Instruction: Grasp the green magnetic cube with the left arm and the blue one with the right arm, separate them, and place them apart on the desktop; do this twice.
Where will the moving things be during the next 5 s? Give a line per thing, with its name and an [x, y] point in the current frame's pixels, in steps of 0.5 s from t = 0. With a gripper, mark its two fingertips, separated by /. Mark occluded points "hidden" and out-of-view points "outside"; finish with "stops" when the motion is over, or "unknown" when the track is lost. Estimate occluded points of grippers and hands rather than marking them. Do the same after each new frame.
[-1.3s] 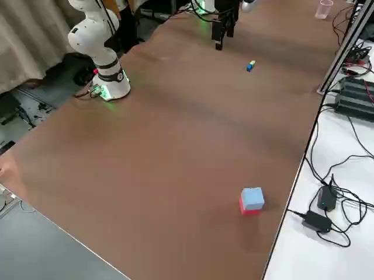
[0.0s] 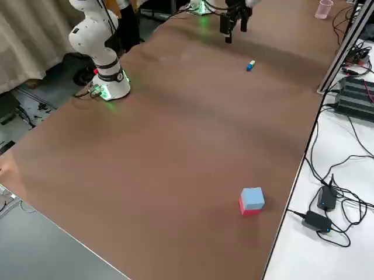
left gripper: [228, 43]/[244, 31] [232, 43]/[247, 38] [236, 44]/[251, 44] [239, 46]/[254, 51] [240, 53]/[254, 58] [241, 61]/[255, 66] [242, 65]/[255, 69] [242, 66]/[255, 70] [244, 66]/[253, 68] stops
right gripper: outside outside outside [255, 49]/[266, 57] [252, 54]/[262, 61] [249, 59]/[259, 65] [249, 60]/[258, 66] [250, 61]/[257, 66] [250, 61]/[256, 65] stops

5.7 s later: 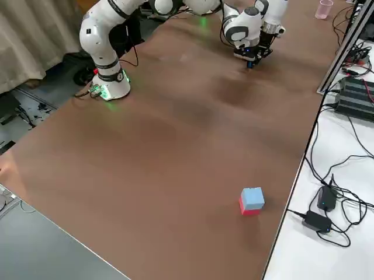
green magnetic cube: hidden hidden hidden hidden hidden hidden hidden [265, 52] [272, 55] [284, 58] [293, 61]
right gripper: [251, 59]/[256, 62] [251, 59]/[255, 62] [251, 59]/[255, 62] [251, 59]/[255, 62] [251, 59]/[255, 62] [251, 58]/[255, 62] [256, 55]/[260, 59] [260, 52]/[265, 56] [270, 50]/[277, 52] [282, 49]/[293, 49] [288, 48]/[302, 47]

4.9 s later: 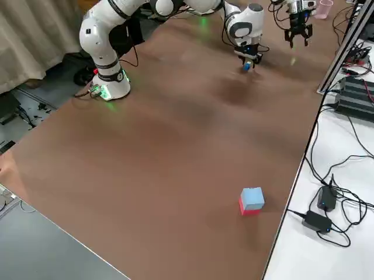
right gripper: [292, 48]/[306, 46] [273, 51]/[287, 51] [255, 54]/[267, 57] [249, 58]/[258, 61] [247, 62]/[252, 65] [247, 62]/[252, 65] [247, 62]/[252, 65] [247, 62]/[252, 65] [247, 59]/[252, 62] [248, 53]/[253, 56] [249, 47]/[255, 49]

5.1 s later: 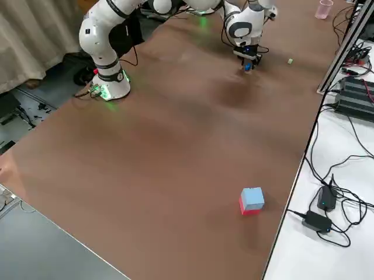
green magnetic cube: hidden hidden [205, 22] [204, 26] [203, 30] stops
left gripper: [242, 65]/[253, 69] [241, 67]/[253, 70] [241, 68]/[253, 72] [244, 67]/[257, 71] [247, 65]/[261, 69] [245, 65]/[258, 69] [242, 64]/[256, 68] [240, 64]/[253, 68] [239, 65]/[252, 69] stops
right gripper: [250, 45]/[255, 48] [228, 34]/[234, 37] [207, 23]/[212, 26] outside outside outside outside [246, 61]/[258, 65] [246, 63]/[256, 66] [246, 64]/[255, 67] [246, 64]/[253, 68]

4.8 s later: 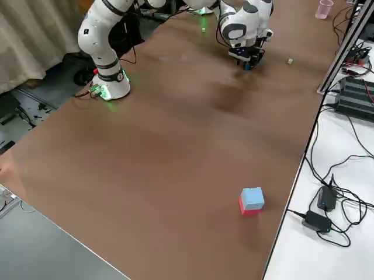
blue magnetic cube: [248, 66] [248, 66] [248, 66] [247, 66] [247, 66] [247, 66] [247, 68] [247, 67] [248, 66] [241, 69] [228, 74]
blue magnetic cube: [247, 68] [247, 68] [247, 68] [246, 68] [245, 68] [245, 68] [245, 71] [229, 67] [214, 64] [200, 61] [189, 60]
left gripper: [237, 66]/[251, 70] [237, 66]/[250, 71] [237, 66]/[249, 71] [239, 67]/[248, 71] [242, 68]/[247, 70] [243, 68]/[248, 70] [243, 70]/[248, 72] [227, 68]/[232, 68] [211, 66]/[216, 64] [198, 64]/[203, 62] [187, 62]/[191, 60]
right gripper: [245, 64]/[254, 68] [246, 64]/[253, 68] [246, 65]/[252, 68] [245, 65]/[251, 68] [245, 65]/[250, 68] [245, 65]/[250, 67] [244, 66]/[250, 69] [245, 66]/[251, 68] [245, 65]/[251, 67] [238, 68]/[244, 70] [226, 73]/[232, 75]

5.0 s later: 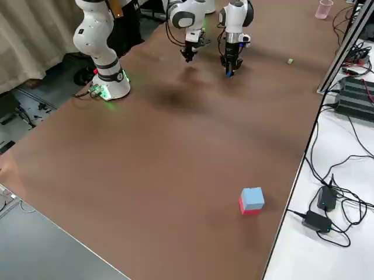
blue magnetic cube: [228, 74] [229, 75] [229, 75] [229, 75] [229, 75] [229, 75] [229, 75] [229, 75] [244, 76] [258, 77] [270, 81]
left gripper: [187, 62]/[191, 60] [182, 66]/[190, 62] [192, 67]/[200, 62] [206, 67]/[214, 61] [219, 68]/[228, 59] [224, 72]/[231, 65] [226, 76]/[232, 70] [227, 78]/[231, 75] [242, 79]/[245, 76] [257, 80]/[260, 77] [269, 83]/[271, 80]
right gripper: [226, 73]/[232, 75] [235, 57]/[249, 60] outside outside outside outside outside outside outside outside outside

